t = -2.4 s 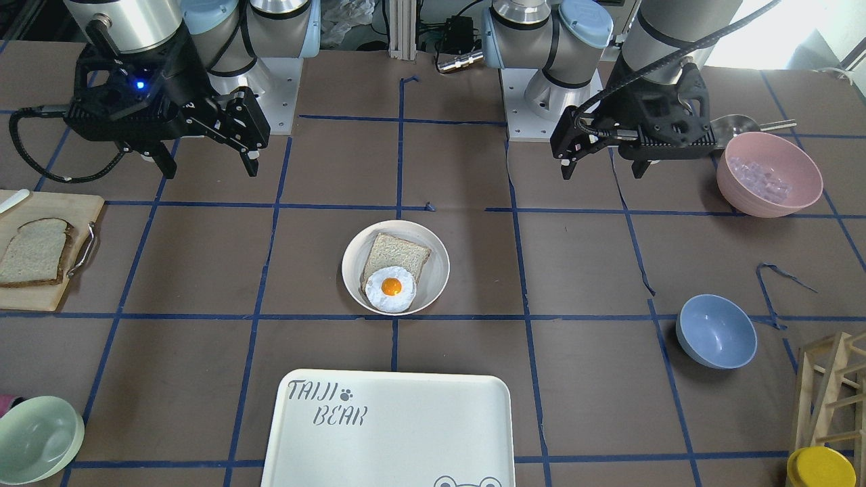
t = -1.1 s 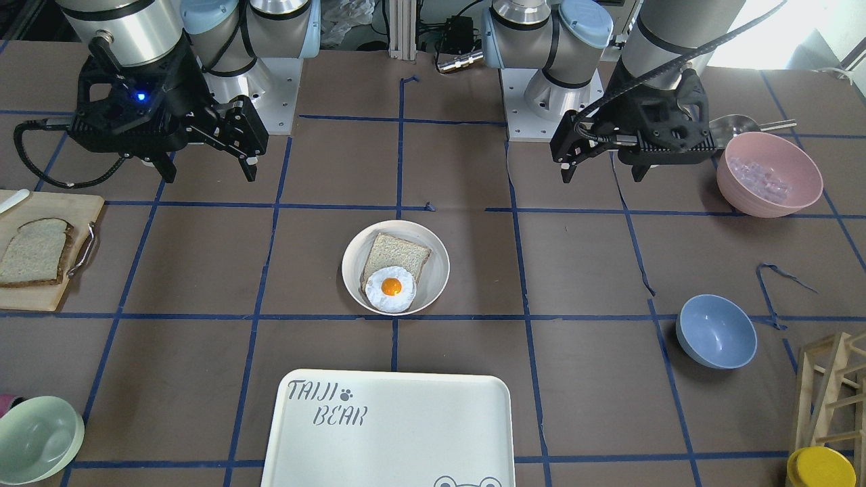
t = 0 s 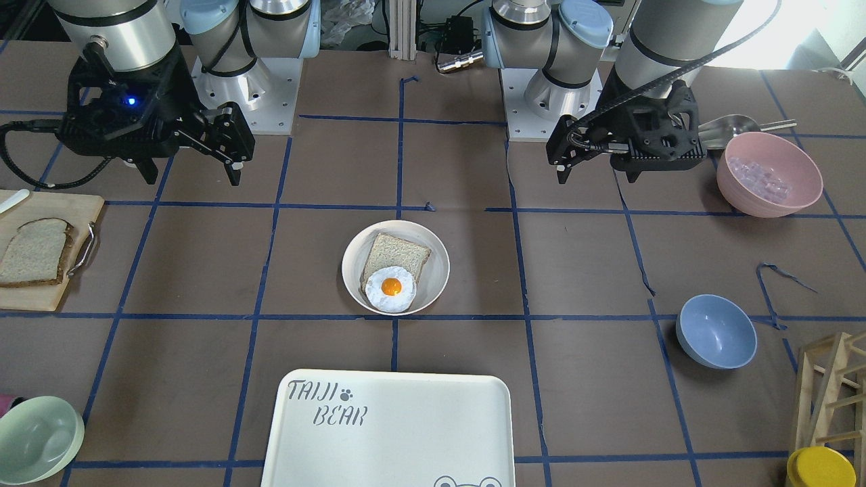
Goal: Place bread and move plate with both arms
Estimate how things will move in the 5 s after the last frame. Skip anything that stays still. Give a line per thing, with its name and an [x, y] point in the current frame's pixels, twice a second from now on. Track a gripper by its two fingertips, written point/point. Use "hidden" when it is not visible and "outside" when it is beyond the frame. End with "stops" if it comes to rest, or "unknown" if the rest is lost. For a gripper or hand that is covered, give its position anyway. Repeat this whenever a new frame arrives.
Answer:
bread slice: [34, 253] [34, 253] [34, 253] [34, 253] [34, 253] [34, 253] [34, 253] [34, 253] [31, 252] [29, 251] [57, 250]
robot's right gripper: [232, 177]/[156, 175] [233, 177]/[157, 174] [230, 178]/[155, 176] [139, 190]/[64, 183] [14, 192]/outside outside [16, 239]/outside [27, 245]/outside [23, 247]/[2, 248] [12, 245]/[9, 245] outside

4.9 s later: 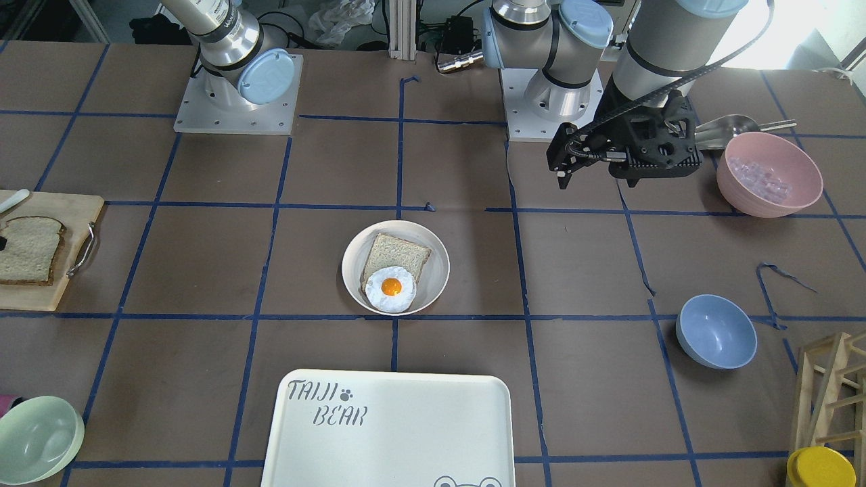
bread slice: [27, 250] [133, 249] [240, 248] [327, 249] [388, 253] [403, 252] stops
robot's left gripper: [626, 182]/[564, 184] [626, 182]/[564, 184] [626, 182]/[564, 184] [626, 182]/[564, 184] [625, 185]/[563, 187] [623, 203]/[561, 205] [618, 216]/[557, 219] [592, 235]/[533, 238] [529, 260]/[476, 261] [491, 267]/[455, 265] [472, 261]/[443, 259]
robot's right gripper: outside outside [127, 239]/[122, 239] [329, 236]/[325, 237] [382, 244]/[379, 245] [382, 241]/[379, 242] [381, 240]/[375, 241] [391, 253]/[351, 261] [329, 237]/[266, 248] [245, 194]/[171, 208] [238, 188]/[163, 201]

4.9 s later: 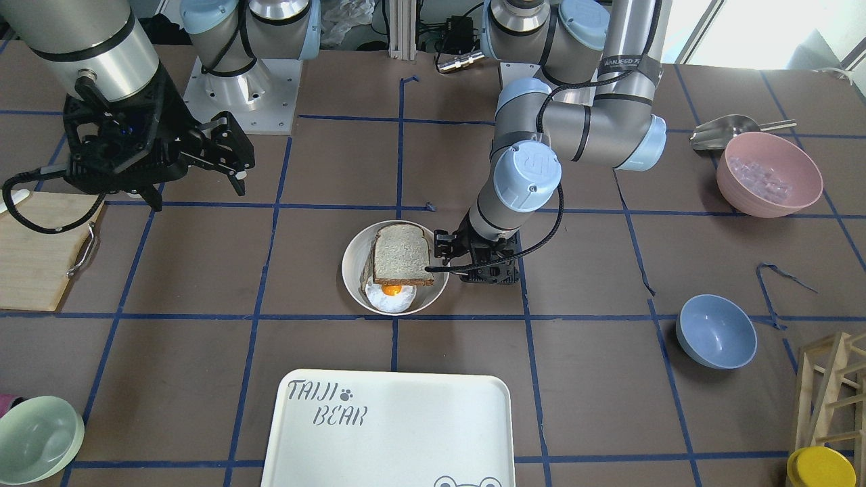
bread slice: [402, 256] [402, 256] [402, 257] [401, 263] [401, 268] [408, 302] [405, 355] [400, 412] [398, 436] stops
white plate with toast and fried egg: [395, 268] [395, 268] [395, 270] [395, 275] [395, 281] [401, 316] [396, 366] [390, 418] [386, 442] stops
robot's left gripper: [477, 262]/[445, 260] [465, 259]/[437, 257] [454, 260]/[442, 259] [442, 261]/[439, 261] [449, 269]/[447, 269] [458, 297]/[456, 297] [458, 368]/[455, 369] [450, 419]/[448, 419] [449, 428]/[442, 430] [466, 409]/[426, 416] [536, 357]/[479, 361]

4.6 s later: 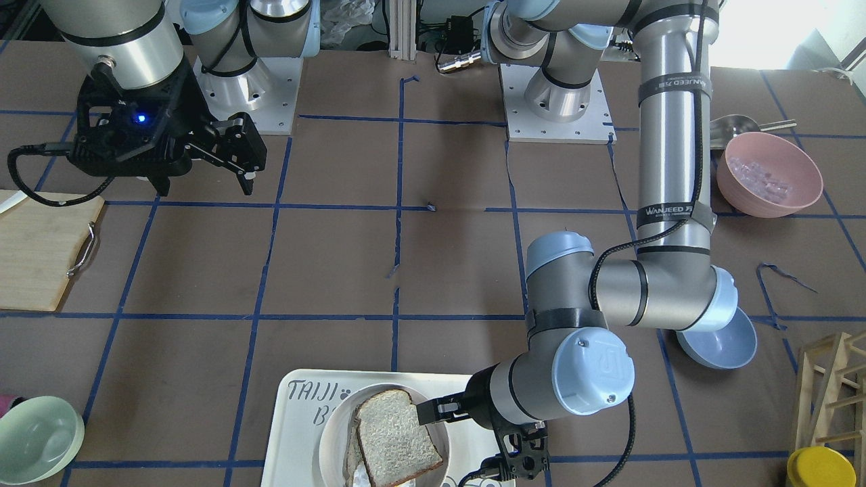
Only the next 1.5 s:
robot's left gripper: [472, 402]/[428, 410] [548, 347]/[489, 351] [598, 266]/[531, 266] [606, 196]/[541, 196]

